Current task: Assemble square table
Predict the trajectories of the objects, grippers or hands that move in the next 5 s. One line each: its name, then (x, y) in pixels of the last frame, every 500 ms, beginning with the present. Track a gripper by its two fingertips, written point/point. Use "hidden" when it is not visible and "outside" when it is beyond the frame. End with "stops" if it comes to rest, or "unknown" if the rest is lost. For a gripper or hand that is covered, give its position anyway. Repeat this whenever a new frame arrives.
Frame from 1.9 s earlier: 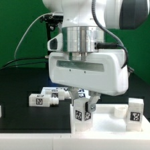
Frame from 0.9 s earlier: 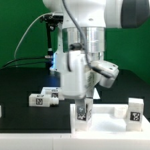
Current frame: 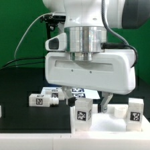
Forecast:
gripper: (73, 106)/(99, 112) (77, 108)/(92, 111) (81, 108)/(86, 112) (85, 108)/(82, 112) (87, 107)/(79, 114) (96, 92)/(87, 100) (101, 90)/(95, 98) (108, 86)/(105, 95) (109, 91)/(109, 100) (107, 93)/(108, 102) (98, 104)/(99, 112)

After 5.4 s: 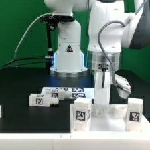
white table leg: (82, 116) (83, 115) (85, 114) (89, 113) (104, 111) (111, 106) (117, 102) (117, 98) (112, 93) (107, 89) hidden
white table leg: (134, 116) (131, 112) (128, 109) (124, 104) (117, 98) (105, 95) (94, 91) (83, 89) (75, 87) (68, 85) (65, 86)
white square tabletop: (106, 122) (101, 121) (97, 119) (92, 118) (87, 114) (88, 113) (89, 112) (85, 110) (85, 108) (86, 107) (88, 108)
gripper: (99, 107)/(100, 114) (100, 110)/(100, 111) (82, 105)/(83, 106) (72, 104)/(73, 105) (62, 104)/(64, 105) (57, 110)/(59, 110) (60, 109)/(62, 109) (59, 112)/(61, 111) (73, 111)/(74, 110) (84, 110)/(84, 110) (86, 112)/(86, 111)

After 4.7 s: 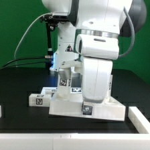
white table leg: (105, 87) hidden hidden hidden hidden hidden hidden hidden hidden hidden (119, 98)
white table leg: (64, 84) (65, 88) (65, 91) (70, 94) (76, 96) (78, 97) stops
white square tabletop: (86, 106) (88, 110) (91, 113) (97, 116) (104, 118) (107, 120) (107, 120) (107, 120) (106, 120) stops
gripper: (86, 112)/(86, 111) (94, 115)/(94, 115) (91, 120)/(91, 119) (102, 126)/(101, 125) (110, 128)/(110, 127) (109, 130)/(107, 126) (110, 135)/(107, 124) (109, 135)/(106, 124) (107, 136)/(105, 124) (105, 130)/(105, 118) (107, 124)/(107, 114)

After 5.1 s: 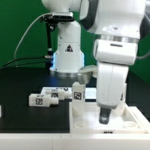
gripper: (104, 122)/(104, 112) (100, 121)/(101, 111) (73, 93)/(80, 86) (58, 89)/(72, 82) (40, 79)/(55, 74) (21, 84)/(35, 76) (14, 83)/(36, 79) (9, 83)/(37, 81) (10, 85)/(32, 88) (14, 84)/(28, 88) (26, 84)/(29, 89)

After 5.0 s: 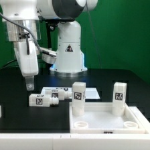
white table leg: (43, 100) (43, 100) (43, 100) (39, 99) (35, 98) (31, 99) (29, 101) (27, 103) stops
gripper: (26, 84)/(29, 89) (39, 89)/(29, 96) (40, 90)/(34, 98) (42, 98)/(38, 106) (33, 99)/(33, 102) (28, 98)/(33, 100) (24, 99)/(32, 100) (21, 98)/(38, 100) (15, 91)/(35, 93) (16, 92)/(36, 94) (14, 94)/(35, 95)

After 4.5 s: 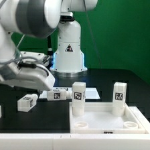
white table leg: (27, 103) (27, 103) (27, 103) (27, 103) (27, 103) (27, 102) (26, 96) (31, 90) (62, 81) (81, 76) (96, 82)
gripper: (16, 92)/(36, 94) (14, 94)/(35, 95) (11, 95)/(32, 96) (14, 95)/(34, 98) (16, 99)/(35, 102) (21, 99)/(29, 101) (17, 88)/(26, 88) (29, 77)/(41, 76) (28, 75)/(41, 76) (74, 67)/(86, 67) (104, 73)/(117, 73)

